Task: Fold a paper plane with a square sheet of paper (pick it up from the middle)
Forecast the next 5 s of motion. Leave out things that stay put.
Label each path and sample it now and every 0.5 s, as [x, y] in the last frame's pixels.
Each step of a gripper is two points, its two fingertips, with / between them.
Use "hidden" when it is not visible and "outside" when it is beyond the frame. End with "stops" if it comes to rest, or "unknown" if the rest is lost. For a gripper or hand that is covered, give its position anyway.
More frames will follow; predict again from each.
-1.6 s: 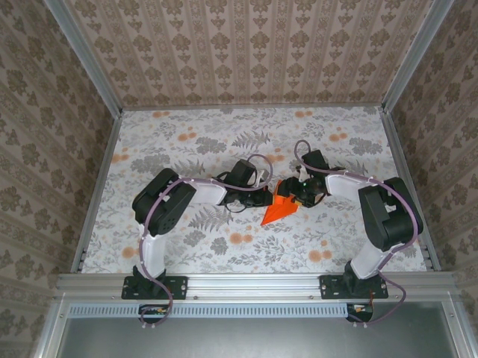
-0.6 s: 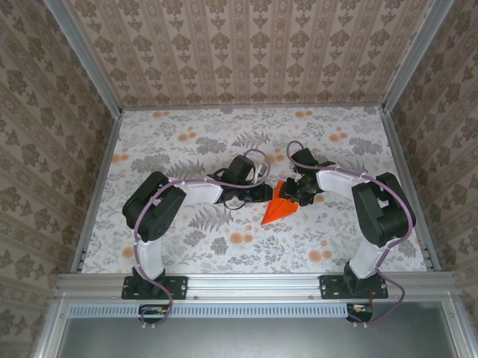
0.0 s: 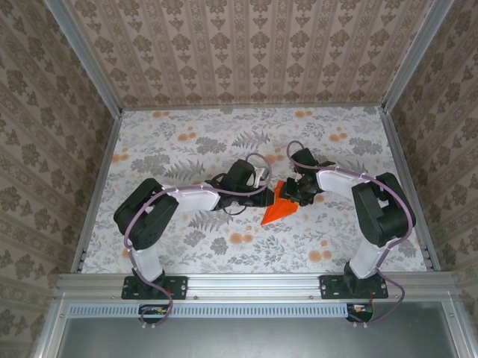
orange folded paper: [281, 204] [281, 203] [281, 203] [279, 203] [270, 205] [268, 203] [270, 204] [273, 205] stops
robot's left gripper: [272, 200]/[274, 200] [272, 206]/[273, 206] [272, 205]/[272, 205] [270, 204]/[272, 204] [249, 201]/[256, 200] [250, 210]/[258, 211] [258, 202]/[266, 203] [270, 201]/[271, 202] [274, 204]/[274, 204] stops
robot's right gripper: [284, 198]/[293, 202] [284, 199]/[293, 202] [286, 199]/[293, 202] [284, 198]/[292, 201] [269, 201]/[277, 205] [260, 204]/[268, 207] [270, 196]/[279, 200] [276, 192]/[284, 197] [279, 195]/[288, 200] stops

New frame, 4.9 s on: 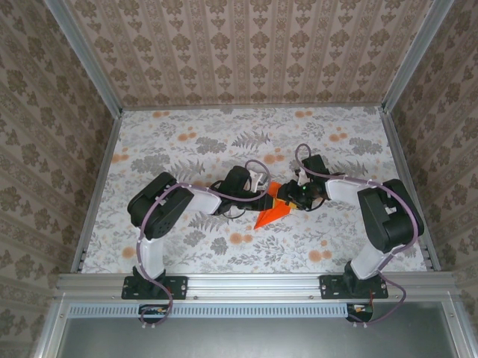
robot's left gripper: [273, 204]/[274, 204] [267, 199]/[271, 199] [271, 206]/[275, 206] [271, 210]/[274, 211] [268, 209]/[271, 210] stops

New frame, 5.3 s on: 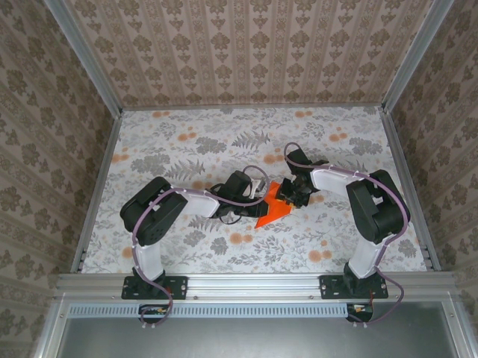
orange folded paper: [275, 204] [275, 205] [276, 207] [274, 207] [275, 208] [275, 208] [275, 207] [267, 203] [246, 197] [242, 200] [247, 206]
robot's left gripper: [266, 211]/[268, 211] [267, 212]/[267, 212] [266, 214]/[267, 214] [267, 214]/[267, 214] [266, 212]/[267, 212] [257, 209]/[264, 209] [260, 207]/[266, 207] [263, 201]/[263, 201] [229, 184]/[230, 184] [237, 206]/[237, 206] [246, 206]/[246, 206]
robot's right gripper: [281, 202]/[289, 206] [281, 201]/[288, 204] [277, 199]/[278, 200] [270, 204]/[271, 205] [275, 206]/[276, 206] [272, 205]/[273, 206] [271, 202]/[273, 203] [281, 198]/[286, 200] [264, 179]/[271, 182] [257, 197]/[262, 199] [255, 203]/[258, 204]

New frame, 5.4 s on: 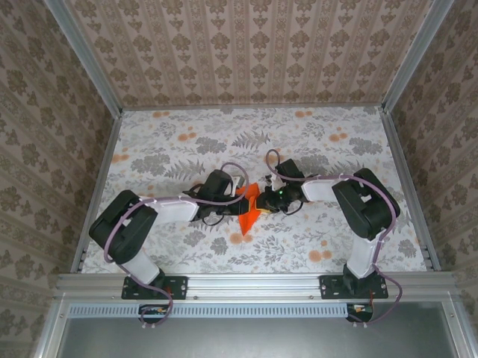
robot's left gripper: [248, 207]/[248, 207] [244, 208]/[245, 208] [245, 205]/[245, 205] [242, 205]/[248, 205] [239, 220]/[247, 221] [242, 220]/[242, 220] [244, 215]/[244, 215] [245, 215]/[245, 215] [246, 214]/[246, 214] [245, 214]/[248, 213] [238, 211]/[241, 211]
robot's right gripper: [255, 208]/[257, 209] [256, 208]/[259, 209] [253, 203]/[259, 205] [250, 202]/[257, 204] [249, 203]/[256, 204] [250, 202]/[256, 204] [251, 203]/[258, 205] [250, 202]/[257, 204] stops

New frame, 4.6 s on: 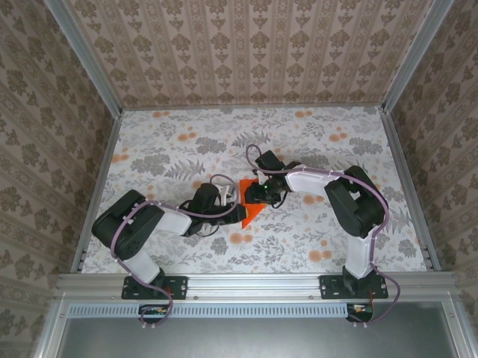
robot's right gripper: [249, 202]/[259, 203] [247, 201]/[260, 203] [248, 202]/[260, 204] [249, 202]/[261, 204] [250, 203]/[261, 205] [250, 202]/[260, 203] [256, 196]/[266, 197] [247, 202]/[249, 202] [251, 208]/[252, 208] stops

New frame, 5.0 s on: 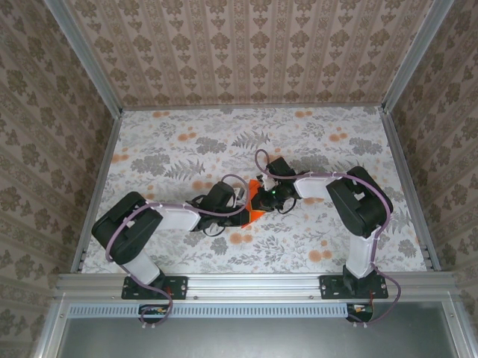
robot's right gripper: [252, 209]/[253, 209] [252, 209]/[253, 209] [251, 205]/[252, 206] [253, 203]/[254, 203] [267, 185]/[268, 186] [248, 203]/[249, 203] [258, 194]/[259, 195] [269, 182]/[270, 182] [271, 175]/[272, 176] [252, 202]/[253, 203] [253, 203]/[254, 204]

